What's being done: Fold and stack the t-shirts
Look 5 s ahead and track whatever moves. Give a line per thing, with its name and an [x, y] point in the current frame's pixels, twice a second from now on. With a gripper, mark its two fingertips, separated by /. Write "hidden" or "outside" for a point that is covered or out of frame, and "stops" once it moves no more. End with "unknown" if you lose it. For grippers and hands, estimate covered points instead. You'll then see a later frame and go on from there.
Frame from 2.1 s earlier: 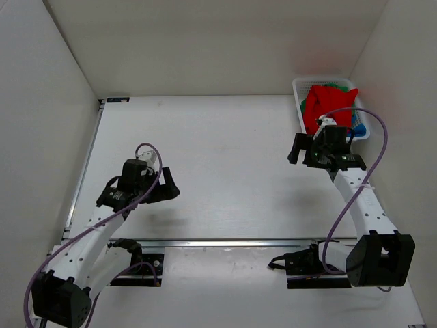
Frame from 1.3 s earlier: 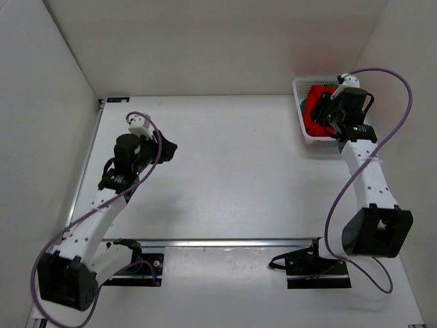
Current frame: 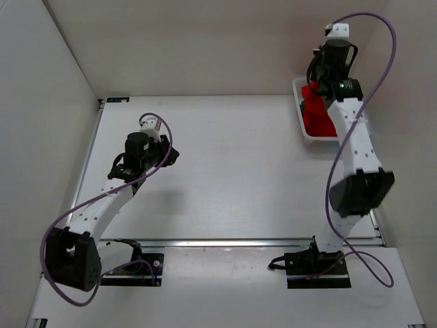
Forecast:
red t-shirt: [325, 108] [272, 165] [236, 209] [236, 209] [235, 209] [233, 210] [231, 208] [231, 208] [231, 208] [228, 202] [226, 186]
robot's left gripper: [172, 153]/[179, 153] [156, 152]/[162, 152] [168, 168]/[176, 167] [207, 193]/[213, 192] [206, 192]/[212, 191] [173, 176]/[179, 173] [163, 184]/[172, 179] [174, 205]/[184, 202] [187, 203]/[187, 203] [161, 168]/[161, 168] [129, 167]/[129, 167]
robot's right gripper: [320, 68]/[322, 68] [308, 52]/[311, 51] [228, 137]/[242, 133] [257, 169]/[270, 166] [266, 213]/[279, 210] [226, 191]/[228, 190] [208, 205]/[223, 197] [235, 201]/[252, 198] [244, 211]/[262, 208] [244, 215]/[245, 215] [274, 149]/[279, 149]

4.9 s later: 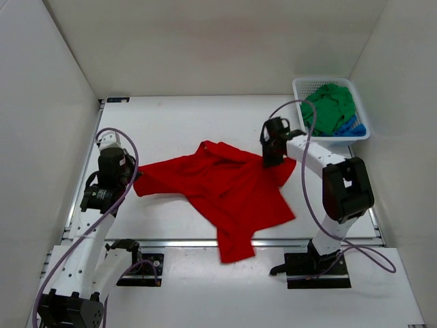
red t-shirt: [226, 189] [227, 178] [229, 179] [230, 167] [223, 148] [200, 173] [203, 188] [194, 140] [203, 141] [209, 154] [208, 157]
robot's left gripper: [135, 166]/[135, 166] [129, 170]/[129, 170] [136, 176]/[136, 176] [137, 164]/[137, 164] [80, 70]/[80, 70] [79, 70]/[79, 70] [142, 98]/[142, 98] [98, 39]/[98, 39] [150, 172]/[150, 172] [154, 195]/[154, 195] [133, 191]/[133, 191]
robot's right gripper: [265, 166]/[267, 166] [268, 186]/[278, 184] [267, 222]/[282, 221] [270, 197]/[272, 197] [339, 94]/[341, 94] [321, 97]/[323, 96] [264, 122]/[266, 122] [288, 71]/[290, 71] [284, 164]/[286, 164] [282, 193]/[284, 193] [286, 192]/[288, 192]

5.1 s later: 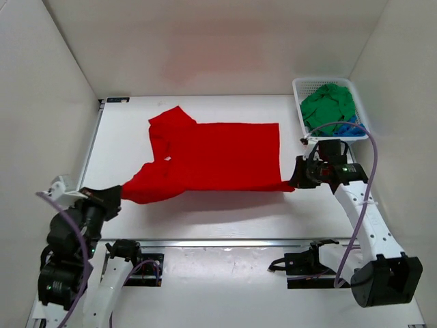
red t-shirt: [208, 158] [206, 166] [203, 151] [200, 129] [215, 141] [215, 116] [186, 122] [194, 155] [214, 181] [201, 108] [196, 105]
robot's left gripper: [119, 184]/[119, 184] [139, 175]/[139, 175] [115, 44]/[115, 44] [127, 161]/[127, 161] [147, 197]/[147, 197] [137, 111]/[137, 111] [51, 119]/[51, 119] [56, 78]/[56, 78] [137, 83]/[137, 83] [102, 16]/[102, 16] [117, 121]/[117, 121]
robot's right gripper: [290, 184]/[291, 184] [280, 177]/[281, 177] [287, 70]/[289, 70] [286, 148]/[288, 147] [286, 202]/[287, 202] [283, 107]/[284, 107] [309, 97]/[311, 97] [336, 73]/[339, 72] [275, 102]/[277, 102] [297, 50]/[299, 50] [285, 122]/[287, 122]

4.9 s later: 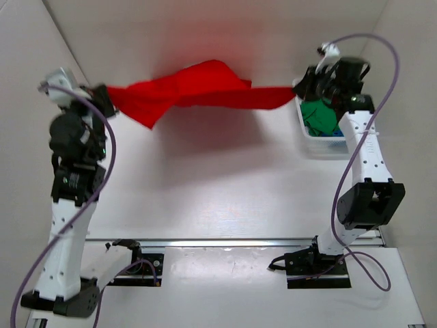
red t-shirt: [195, 90] [203, 154] [205, 159] [206, 155] [206, 152] [206, 150] [206, 149] [206, 148] [206, 148] [205, 149] [203, 158]
robot's left gripper: [103, 82]/[103, 82] [140, 182]/[140, 182] [142, 187]/[142, 187] [141, 167]/[141, 167] [138, 151]/[138, 151] [139, 144]/[139, 144] [144, 130]/[144, 130] [134, 111]/[139, 108] [161, 171]/[161, 171] [166, 179]/[166, 179] [164, 192]/[164, 192]
robot's right gripper: [293, 89]/[294, 89] [280, 170]/[282, 170] [281, 189]/[282, 190] [282, 175]/[283, 175] [278, 165]/[279, 165] [277, 163]/[279, 163] [277, 157]/[279, 157] [273, 151]/[284, 150] [250, 162]/[254, 161] [250, 175]/[254, 175] [250, 183]/[254, 183]

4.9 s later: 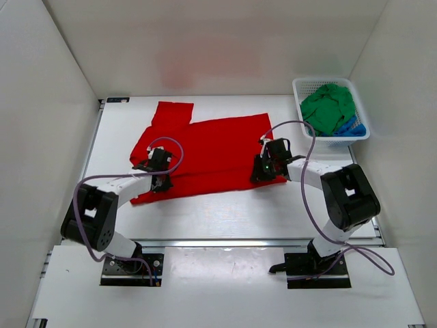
red t-shirt: [203, 154] [202, 169] [208, 178] [208, 178] [208, 178] [208, 178] [208, 178] [208, 178] [209, 179] [211, 182] [212, 188]
robot's left gripper: [165, 188]/[165, 188] [163, 204]/[163, 204] [163, 192]/[163, 192] [154, 138]/[158, 137] [154, 114]/[160, 112] [164, 127]/[172, 126] [170, 130]/[170, 130] [171, 131]/[171, 131] [168, 129]/[168, 129] [160, 127]/[160, 127] [155, 165]/[155, 165]
robot's right gripper: [251, 181]/[254, 181] [250, 200]/[254, 201] [260, 214]/[265, 215] [263, 167]/[281, 171] [273, 145]/[290, 152] [273, 144]/[290, 150] [272, 140]/[289, 146] [276, 140]/[283, 142] [279, 140]/[281, 141] [282, 141]/[284, 141] [282, 161]/[284, 162]

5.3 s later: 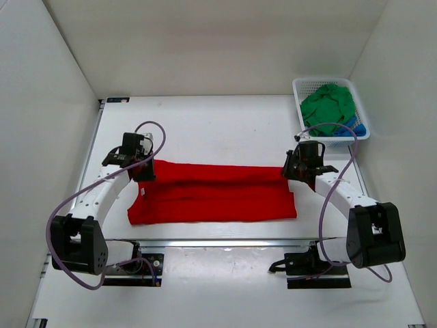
red t-shirt: [212, 193] [212, 193] [212, 193] [214, 188] [215, 177] [210, 169] [209, 170] [209, 170] [208, 171] [208, 174] [210, 180]
robot's left gripper: [153, 178]/[153, 178] [153, 185]/[153, 185] [149, 180]/[154, 179] [167, 195]/[171, 195] [185, 143]/[188, 143] [200, 131]/[203, 131] [189, 122]/[196, 122] [179, 199]/[188, 199] [184, 223]/[193, 221] [185, 232]/[185, 232] [182, 233]/[182, 233]
robot's right gripper: [282, 172]/[284, 172] [285, 182]/[293, 184] [283, 173]/[292, 175] [276, 173]/[278, 173] [261, 190]/[263, 191] [238, 215]/[239, 215] [228, 204]/[230, 204] [244, 200]/[257, 200] [238, 221]/[248, 222] [239, 230]/[241, 231] [244, 236]/[245, 236]

